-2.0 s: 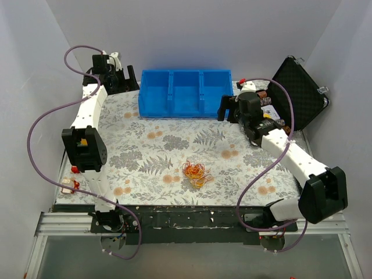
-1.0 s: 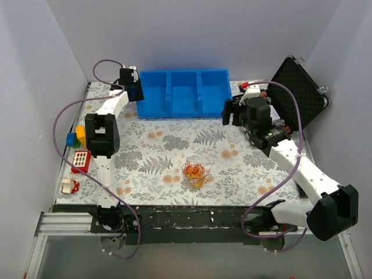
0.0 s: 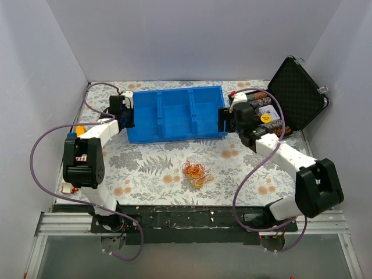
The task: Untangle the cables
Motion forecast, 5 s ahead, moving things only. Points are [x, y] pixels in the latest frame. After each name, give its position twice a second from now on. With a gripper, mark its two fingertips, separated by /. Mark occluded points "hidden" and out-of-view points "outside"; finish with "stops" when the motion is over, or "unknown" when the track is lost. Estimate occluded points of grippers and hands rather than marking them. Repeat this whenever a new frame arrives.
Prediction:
blue three-compartment bin: [177, 115] [178, 124] [180, 127] [181, 128] stops
robot's left gripper: [129, 122]/[132, 122] [130, 128]/[133, 129] [131, 132]/[135, 133] [132, 134]/[139, 135] [133, 130]/[136, 131] [130, 126]/[147, 131] [149, 126]/[162, 142] [179, 157]/[180, 176] [186, 164]/[185, 173] [188, 159]/[188, 165] [185, 163]/[185, 169]
robot's right gripper: [219, 123]/[234, 121] [224, 125]/[232, 124] [226, 132]/[232, 131] [225, 126]/[231, 126] [229, 124]/[231, 124] [220, 123]/[235, 123] [208, 133]/[222, 130] [200, 167]/[208, 162] [201, 168]/[205, 166] [203, 173]/[207, 170] [204, 173]/[206, 171]

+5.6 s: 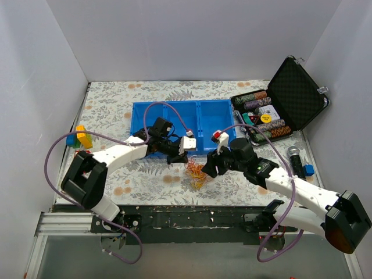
red cable: [195, 169] [193, 165] [196, 153] [197, 125] [193, 110] [170, 120] [151, 132] [146, 139] stops
white cable: [196, 171] [196, 174] [197, 176] [197, 180] [199, 182] [198, 181] [198, 181] [198, 180] [198, 178] [198, 177] [198, 174]
white cable: [198, 175] [197, 177] [197, 179] [198, 183] stops
orange cable: [199, 174] [198, 177] [198, 179] [199, 183] [202, 185] [202, 185] [201, 185] [201, 184] [201, 183] stops
yellow cable: [198, 177] [199, 182] [200, 184] [203, 189] stops
robot's left gripper: [188, 162]/[188, 163] [190, 158]/[190, 159] [198, 142]/[198, 143] [190, 113]/[190, 114] [183, 92]/[184, 93] [150, 114]/[151, 114] [148, 120]/[154, 124] [155, 111]/[170, 126] [185, 151]/[187, 171] [190, 155]/[193, 172] [188, 162]/[192, 174]
robot's right gripper: [201, 170]/[209, 163] [189, 165]/[197, 152] [183, 166]/[186, 160] [195, 182]/[199, 177] [198, 181]/[201, 176] [194, 172]/[197, 168] [194, 172]/[197, 168] [194, 170]/[196, 166] [190, 161]/[191, 159] [190, 161]/[191, 160] [191, 153]/[191, 152]

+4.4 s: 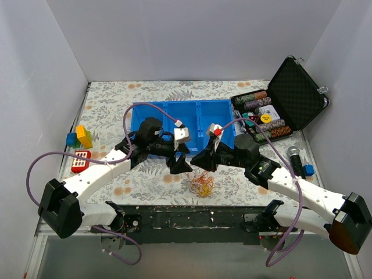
white cable: [198, 178] [198, 174] [198, 174] [198, 171] [196, 177] [196, 177] [196, 176] [196, 174] [195, 173] [195, 169] [195, 147]
robot's left gripper: [190, 153]/[193, 170] [186, 164]/[190, 179] [193, 167]/[194, 169] [186, 172]/[186, 173] [179, 173]/[179, 175] [176, 174]/[177, 176] [176, 174]/[176, 176] [176, 169]/[178, 178] [180, 144]/[190, 160] [188, 147]/[196, 160] [190, 154]/[196, 167]
robot's right gripper: [190, 161]/[191, 160] [191, 153]/[191, 152] [192, 153]/[193, 152] [203, 141]/[204, 140] [205, 116]/[205, 116] [193, 162]/[201, 155] [192, 164]/[198, 160] [193, 162]/[193, 162] [189, 153]/[189, 153] [187, 142]/[187, 142] [195, 116]/[195, 116]

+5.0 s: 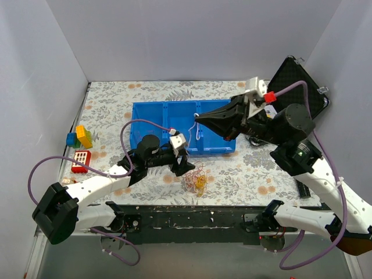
white cable: [195, 147] [205, 130] [213, 102] [212, 98] [204, 100] [207, 117] [206, 135] [214, 128] [220, 115] [220, 105] [221, 92]
robot's left gripper: [190, 154]/[196, 166] [188, 165]/[192, 176] [184, 172]/[186, 180] [180, 158]/[187, 175] [197, 139]/[206, 156] [204, 141]/[205, 142] [214, 119]/[214, 121] [224, 109]/[225, 110] [222, 71]/[223, 72] [222, 58]/[223, 59] [226, 36]/[227, 38]
robot's right gripper: [195, 116]/[195, 116] [215, 89]/[215, 89] [228, 53]/[228, 53] [223, 46]/[223, 46] [214, 54]/[214, 54] [220, 91]/[220, 90] [210, 116]/[210, 116] [222, 105]/[228, 101] [231, 114]/[241, 109] [232, 114]/[236, 111] [230, 115]/[235, 113]

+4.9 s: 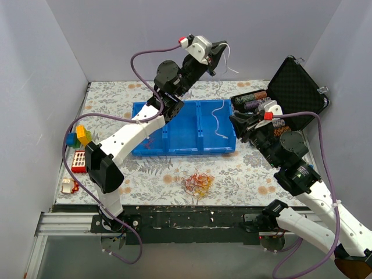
white cable: [222, 91] [218, 94] [214, 116] [213, 123] [216, 133] stops
white cable: [196, 183] [196, 183] [196, 183] [196, 183] [196, 183] [196, 183] [196, 183] [196, 183] [196, 182] [195, 176] [198, 170]
orange cable: [198, 183] [198, 183] [198, 183] [198, 183] [198, 183] [198, 183] [198, 183] [198, 183] [198, 183] [198, 179] [201, 176]
robot's left gripper: [226, 42]/[227, 43] [225, 57]/[227, 58] [216, 77]/[217, 78] [211, 95]/[212, 96] [211, 107]/[220, 119] [189, 108]/[203, 125] [185, 160]/[186, 171] [191, 166]/[189, 177] [191, 169]/[191, 170] [195, 155]/[195, 156] [201, 157]/[201, 158]
robot's right gripper: [230, 115]/[235, 113] [230, 117]/[234, 114] [234, 116]/[239, 114] [237, 115]/[242, 113] [239, 115]/[244, 113] [214, 130]/[223, 124] [203, 152]/[209, 144] [206, 151]/[211, 144] [206, 156]/[214, 147] [204, 172]/[212, 158] [195, 165]/[203, 151]

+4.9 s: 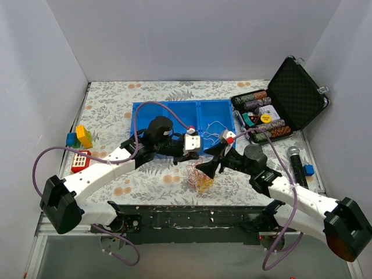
white cable: [196, 171] [209, 158] [218, 135] [223, 112] [219, 89] [221, 82] [212, 79] [160, 76] hidden [216, 89] [229, 80]
orange cable: [199, 176] [209, 175] [206, 180] [206, 179] [208, 180] [211, 181] [214, 179] [212, 176] [215, 179] [210, 181] [210, 182]
yellow cable: [204, 184] [210, 183] [206, 183] [205, 183] [206, 183] [206, 181] [209, 178] [212, 176] [215, 179] [210, 183] [209, 183]
robot's left gripper: [199, 157]/[199, 159] [212, 142]/[212, 144] [221, 109]/[222, 111] [231, 69]/[232, 71] [219, 29]/[221, 31] outside/[233, 0] outside outside outside [205, 41]/[206, 43] [217, 27]/[219, 28]
robot's right gripper: [196, 165]/[204, 151] [193, 166]/[197, 158] [202, 179]/[204, 175] [202, 183]/[206, 178] [202, 185]/[206, 180] [202, 186]/[207, 181] [207, 180]/[207, 180] [211, 174]/[211, 174] [211, 179]/[211, 179] [206, 180]/[212, 173] [209, 182]/[214, 176]

